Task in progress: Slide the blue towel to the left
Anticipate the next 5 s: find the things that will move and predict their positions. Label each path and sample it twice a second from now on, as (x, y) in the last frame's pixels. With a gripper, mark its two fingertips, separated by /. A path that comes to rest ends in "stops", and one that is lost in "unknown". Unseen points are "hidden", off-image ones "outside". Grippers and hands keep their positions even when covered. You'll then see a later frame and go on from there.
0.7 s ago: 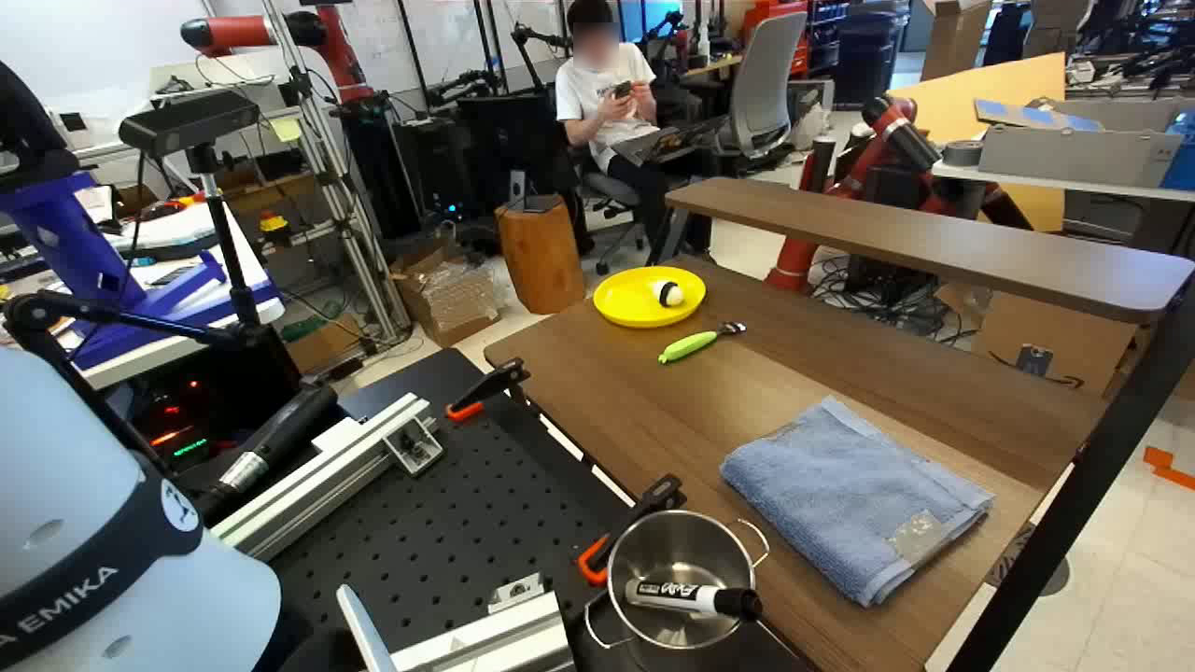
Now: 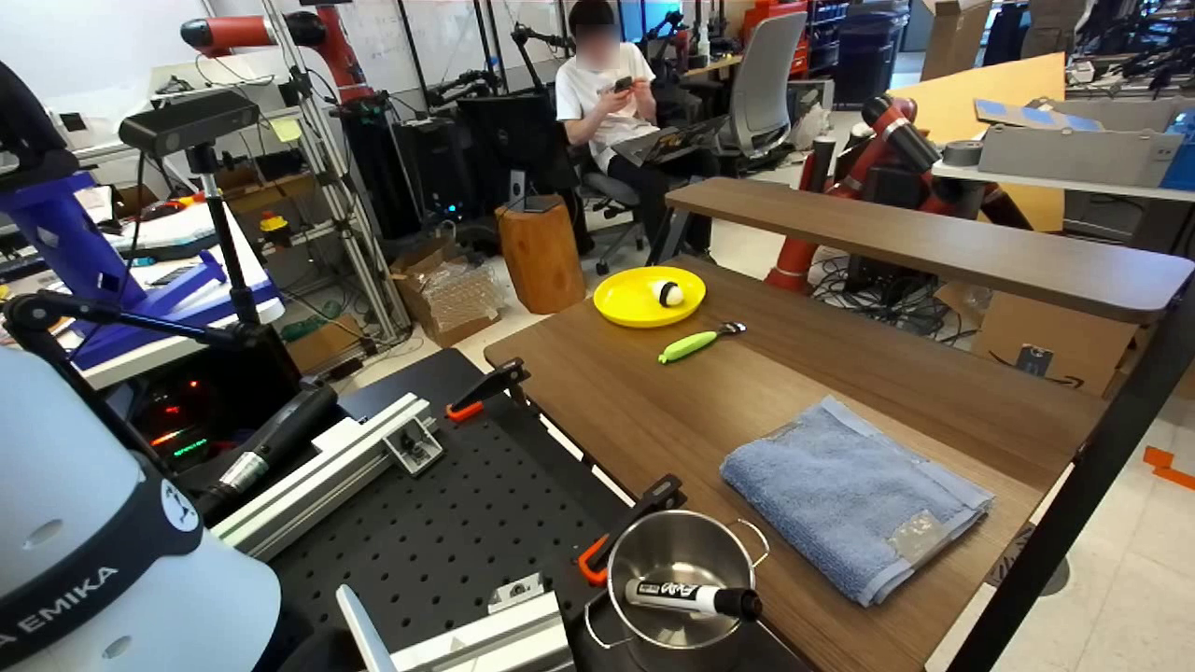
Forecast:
blue folded towel: (853, 495) (853, 495) (853, 495) (853, 495) (853, 495) (853, 495) (853, 494) (848, 483) (836, 465) (822, 441) (815, 423)
gripper: outside (743, 131)/(628, 105) (882, 250)/(758, 204) (965, 372)/(842, 305) (938, 453)/(837, 382) (918, 495)/(832, 429) (918, 512)/(836, 452) (911, 503)/(832, 449) (890, 479)/(816, 432) (870, 439)/(802, 402) (858, 404)/(793, 373)

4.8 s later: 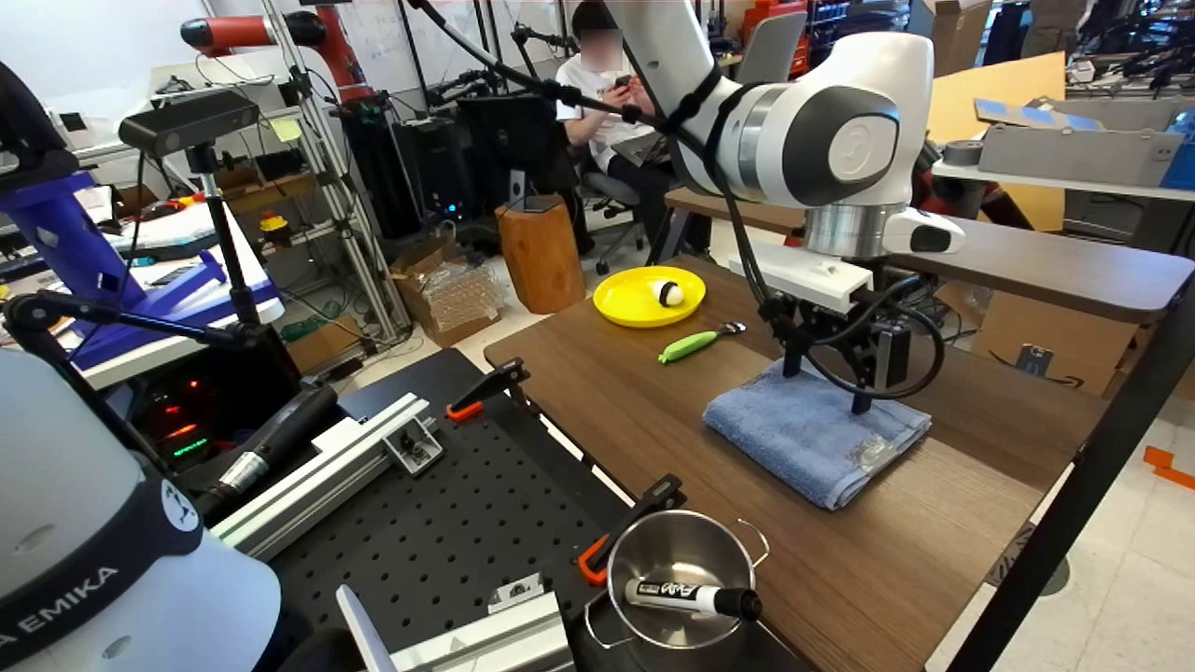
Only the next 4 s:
blue folded towel: (816, 427) (815, 417) (813, 407) (810, 397) (796, 383) (783, 370) stops
gripper: (859, 409)/(794, 377) (857, 411)/(794, 379) (857, 393)/(795, 363) (840, 381)/(782, 351) (826, 379)/(771, 349) (804, 358)/(756, 328) (794, 334)/(752, 304) (792, 328)/(750, 298) (791, 308)/(746, 279)

